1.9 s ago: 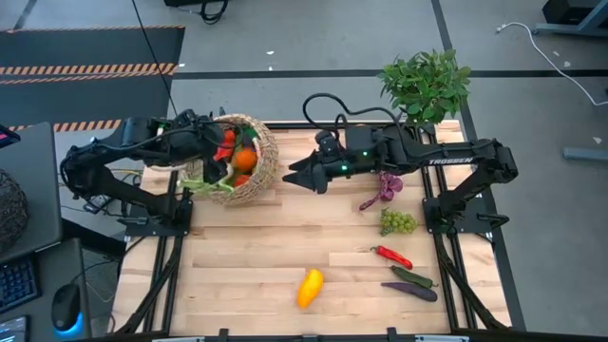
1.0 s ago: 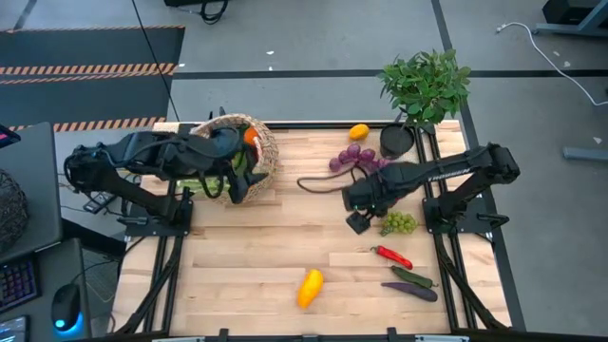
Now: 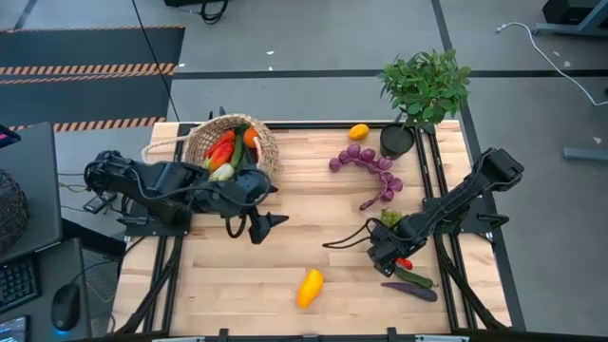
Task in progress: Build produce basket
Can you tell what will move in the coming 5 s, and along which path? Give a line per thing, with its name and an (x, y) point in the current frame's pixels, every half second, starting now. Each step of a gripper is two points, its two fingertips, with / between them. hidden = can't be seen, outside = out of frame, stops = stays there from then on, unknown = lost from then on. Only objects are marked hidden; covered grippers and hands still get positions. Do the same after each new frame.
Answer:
red chili pepper: (392, 256) (392, 256) (354, 238) (315, 219) (299, 166) (299, 162) (300, 159) (302, 156) (289, 148) (266, 136) (243, 124)
robot's left gripper: (277, 191)/(288, 218) (277, 194)/(288, 220) (277, 194)/(288, 219) (274, 177)/(286, 199) (260, 162)/(274, 176) (268, 162)/(285, 174) (284, 162)/(302, 173) (294, 165)/(309, 174) (302, 166)/(307, 169) (291, 164)/(296, 167) (246, 138)/(252, 141)
robot's right gripper: (388, 264)/(401, 247) (383, 263)/(392, 251) (373, 258)/(376, 254) (313, 214)/(316, 211) (298, 161)/(299, 160) (299, 154)/(299, 153) (299, 150)/(299, 150) (299, 149)/(299, 148) (299, 149)/(299, 148) (297, 160)/(298, 157) (297, 175)/(297, 172)

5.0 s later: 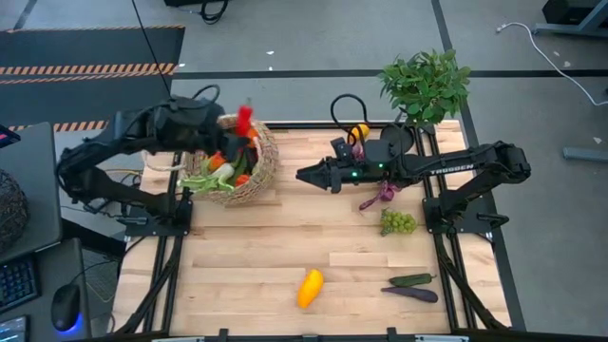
red chili pepper: (243, 124) (243, 142) (242, 159) hidden hidden hidden hidden hidden hidden hidden hidden
dark green cucumber: (411, 280) (411, 280) (411, 280) (411, 280) hidden hidden hidden hidden hidden (340, 183) (335, 180)
robot's left gripper: (246, 138)/(252, 141) (220, 147)/(231, 156) (244, 145)/(258, 158) (279, 160)/(287, 177) (291, 183)/(299, 203) (291, 183)/(301, 201) (291, 185)/(302, 201) (291, 185)/(302, 201) (292, 182)/(302, 201) (302, 161)/(311, 175) (311, 156)/(325, 168)
robot's right gripper: (297, 175)/(297, 172) (298, 187)/(299, 184) (323, 225)/(330, 219) (378, 269)/(383, 256) (400, 285)/(402, 262) (414, 285)/(414, 262) (417, 282)/(417, 260) (413, 277)/(414, 269) (390, 255)/(391, 249) (342, 202)/(344, 198) (317, 182)/(318, 179)

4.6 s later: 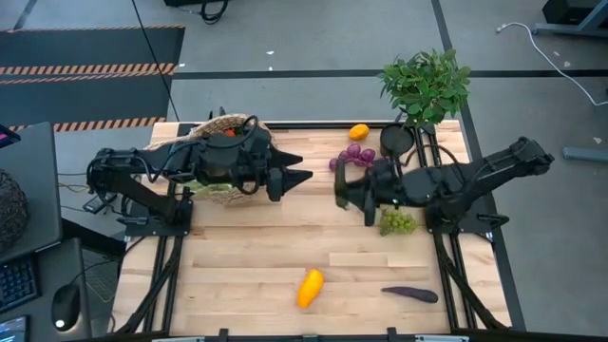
dark green cucumber: (340, 183) (333, 179) (326, 175) (308, 166) (270, 151) (209, 155) (204, 161) hidden hidden (202, 164) (202, 164)
robot's left gripper: (302, 159)/(312, 173) (314, 157)/(328, 169) (322, 158)/(330, 164) (320, 158)/(324, 162) (273, 140)/(278, 143) (221, 133)/(227, 137) (211, 130)/(228, 142) (249, 153)/(258, 167) (298, 201)/(304, 216) (313, 222)/(320, 234) (318, 206)/(326, 214)
robot's right gripper: (336, 193)/(338, 188) (316, 181)/(317, 177) (315, 183)/(316, 179) (314, 180)/(317, 173) (314, 192)/(318, 182) (314, 192)/(318, 184) (315, 190)/(321, 183) (354, 252)/(360, 241) (397, 281)/(402, 266) (416, 296)/(418, 280) (420, 295)/(423, 280)

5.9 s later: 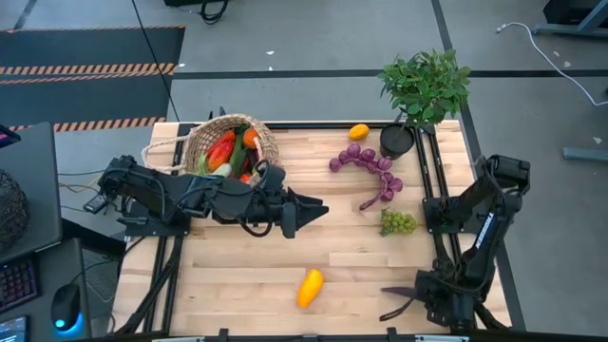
purple eggplant: (411, 294) (409, 292) (406, 291) (384, 272) (343, 211) (327, 153) (319, 148) (313, 139) (289, 116) (240, 117) (247, 152)
robot's left gripper: (322, 201)/(327, 207) (321, 204)/(326, 210) (321, 203)/(326, 211) (315, 194)/(318, 206) (307, 171)/(311, 188) (310, 145)/(320, 164) (322, 135)/(334, 150) (325, 137)/(330, 143) (298, 107)/(302, 113) (247, 109)/(252, 115) (230, 117)/(245, 130)
robot's right gripper: (427, 306)/(429, 290) (427, 312)/(428, 297) (423, 304)/(423, 296) (399, 291)/(400, 282) (339, 227)/(340, 218) (320, 177)/(323, 171) (313, 178)/(316, 173) (309, 174)/(313, 168) (309, 179)/(316, 170) (314, 188)/(320, 179) (320, 192)/(328, 185)

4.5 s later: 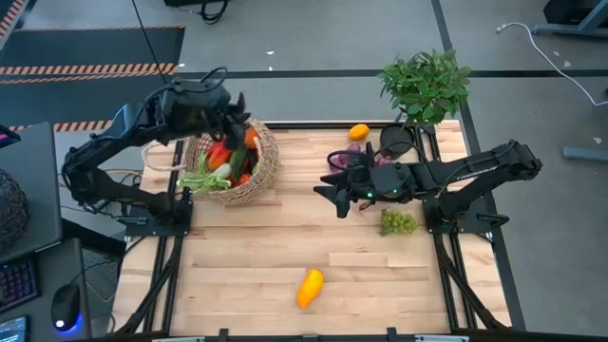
purple eggplant: (240, 117) (247, 152) (245, 152) hidden hidden hidden hidden hidden hidden hidden hidden
green grape bunch: (398, 222) (398, 222) (398, 222) (398, 222) (398, 223) (399, 224) (401, 226) (395, 225) (366, 211) (328, 170) (314, 145)
robot's left gripper: (247, 109)/(252, 115) (230, 117)/(245, 130) (270, 123)/(277, 139) (284, 129)/(291, 145) (284, 131)/(292, 147) (283, 132)/(291, 147) (281, 125)/(291, 140) (279, 120)/(290, 135) (278, 118)/(289, 133) (274, 114)/(285, 132) (291, 133)/(302, 147)
robot's right gripper: (314, 188)/(320, 179) (320, 192)/(328, 185) (358, 194)/(372, 185) (361, 189)/(376, 180) (377, 206)/(395, 202) (385, 222)/(401, 213) (388, 227)/(404, 218) (389, 229)/(398, 223) (366, 217)/(371, 213) (316, 162)/(319, 161) (310, 127)/(312, 128)

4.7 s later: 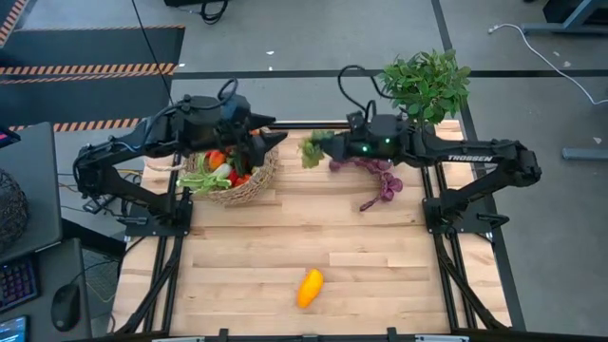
green grape bunch: (314, 148) (314, 143) (314, 137) (313, 133) (311, 132) (275, 110) (236, 123) (234, 167) (231, 171) hidden (231, 168)
robot's left gripper: (276, 120)/(287, 134) (300, 131)/(311, 145) (299, 123)/(311, 137) (302, 126)/(309, 134) (303, 127)/(304, 128) (270, 109)/(270, 110) (229, 120)/(230, 121) (215, 136)/(224, 143) (231, 147)/(239, 158) (261, 174)/(264, 185) (293, 236)/(298, 248)
robot's right gripper: (311, 143)/(313, 142) (310, 124)/(312, 124) (310, 126)/(311, 126) (309, 126)/(310, 126) (310, 126)/(311, 125) (315, 130)/(314, 128) (316, 131)/(315, 129) (315, 135)/(317, 133) (314, 160)/(318, 157) (325, 191)/(325, 184) (356, 220)/(356, 209)

